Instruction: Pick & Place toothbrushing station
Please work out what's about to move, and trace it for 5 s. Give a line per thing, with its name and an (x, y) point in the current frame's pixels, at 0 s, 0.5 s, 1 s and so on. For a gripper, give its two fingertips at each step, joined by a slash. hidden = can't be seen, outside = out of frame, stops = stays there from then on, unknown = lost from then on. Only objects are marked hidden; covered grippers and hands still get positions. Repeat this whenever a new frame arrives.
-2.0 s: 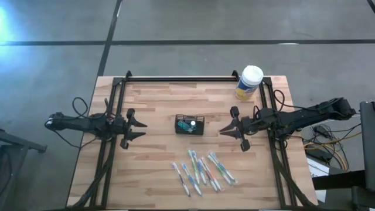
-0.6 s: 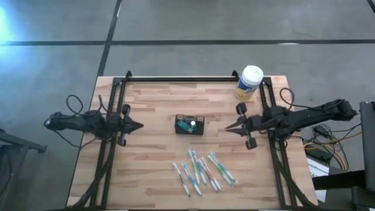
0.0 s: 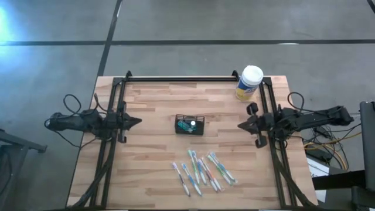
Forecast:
robot's left gripper: (140, 120)/(140, 120) (141, 122)/(141, 123) (141, 123)/(141, 124) (142, 122)/(142, 123) (140, 120)/(140, 120) (141, 121)/(141, 121) (141, 123)/(141, 123) (141, 122)/(141, 123) (140, 120)/(140, 121) (140, 120)/(140, 121) (149, 125)/(149, 125)
robot's right gripper: (238, 126)/(238, 126) (239, 134)/(238, 130) (236, 131)/(236, 130) (234, 124)/(234, 123) (244, 128)/(244, 128) (242, 131)/(242, 131) (241, 132)/(241, 132) (240, 133)/(240, 133) (237, 135)/(237, 135) (235, 137)/(235, 137) (230, 140)/(230, 140)

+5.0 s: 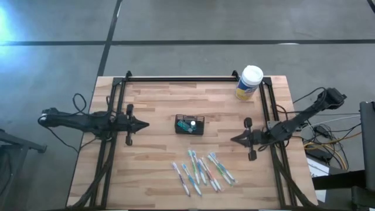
robot's right gripper: (230, 140)/(230, 140) (218, 144)/(218, 144) (207, 147)/(207, 147) (203, 157)/(203, 157) (219, 162)/(219, 162) (221, 161)/(221, 161) (221, 161)/(221, 161) (220, 162)/(220, 162) (229, 157)/(229, 157) (230, 148)/(230, 148) (229, 148)/(229, 148)

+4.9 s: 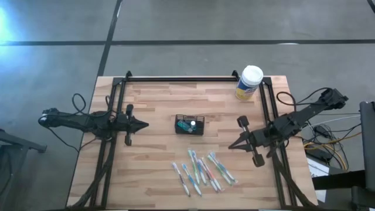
robot's right gripper: (229, 148)/(228, 148) (230, 147)/(230, 147) (223, 152)/(223, 152) (215, 158)/(215, 158) (219, 164)/(219, 163) (224, 166)/(224, 166) (224, 169)/(224, 169) (222, 164)/(223, 162) (220, 167)/(223, 163) stops

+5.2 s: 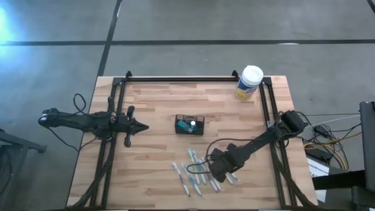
blue and white toothbrush: (224, 166) (225, 164) (224, 156) (227, 137) (235, 130) (227, 125) (215, 119) (203, 113) (200, 114) stops
robot's right gripper: (221, 166)/(223, 162) (223, 162)/(223, 161) (217, 153)/(217, 152) (223, 139)/(223, 138) (234, 130)/(234, 130) (231, 125)/(231, 124) (212, 116)/(212, 115) (199, 113)/(199, 112) (199, 113)/(199, 112) (197, 114)/(197, 114) (196, 117)/(196, 117)

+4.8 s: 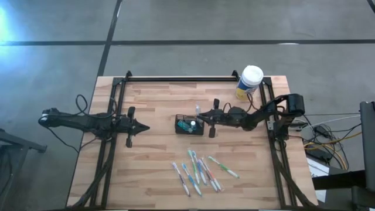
robot's right gripper: (197, 116)/(197, 115) (196, 118)/(196, 116) (196, 120)/(197, 115) (197, 119)/(198, 112) (208, 122)/(208, 113) (224, 123)/(224, 119) (236, 125)/(236, 124) (240, 132)/(240, 131) stops

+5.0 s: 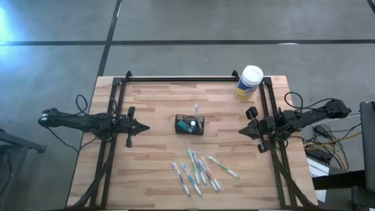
green and white toothbrush: (224, 167) (224, 167) (224, 167) (224, 167) (224, 167) (225, 166) (225, 163) (223, 158) (223, 158) (217, 157) (203, 154)
robot's right gripper: (239, 132)/(239, 132) (236, 134)/(236, 134) (224, 144)/(224, 144) (219, 156)/(220, 153) (220, 164)/(222, 157) (223, 163)/(225, 157) (223, 157)/(223, 157) (220, 158)/(222, 153) (223, 162)/(225, 153) (222, 155)/(223, 155) (203, 151)/(203, 151)

